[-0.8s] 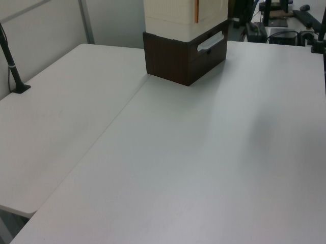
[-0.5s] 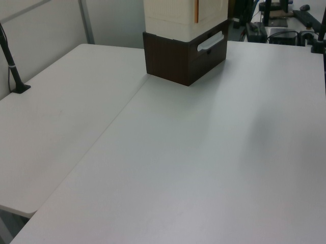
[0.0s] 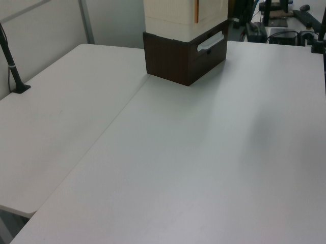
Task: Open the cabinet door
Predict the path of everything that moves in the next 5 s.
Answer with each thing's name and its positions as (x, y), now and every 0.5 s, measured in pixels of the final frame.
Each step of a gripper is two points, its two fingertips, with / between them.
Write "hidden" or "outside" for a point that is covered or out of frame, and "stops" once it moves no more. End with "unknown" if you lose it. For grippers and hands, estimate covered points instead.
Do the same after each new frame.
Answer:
cream cabinet door with orange handle: (211, 10) (211, 10) (211, 10) (211, 10) (211, 10) (211, 10) (211, 10) (212, 10) (215, 10) (220, 11) (233, 10)
gripper: (245, 19)/(237, 27) (245, 18)/(237, 26) (236, 3)/(228, 11) outside/(214, 2) outside/(203, 0) outside/(198, 1) (199, 0)/(197, 1) (200, 0)/(198, 1) (214, 1)/(212, 1) (225, 0)/(223, 1) outside

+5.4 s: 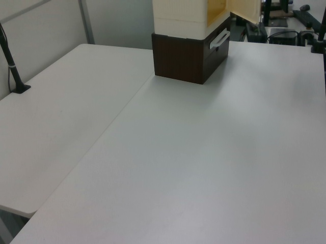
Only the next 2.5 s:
cream cabinet door with orange handle: (245, 9) (254, 7) (256, 6) stops
gripper: outside outside outside outside (245, 11)/(237, 14) (240, 26)/(233, 33)

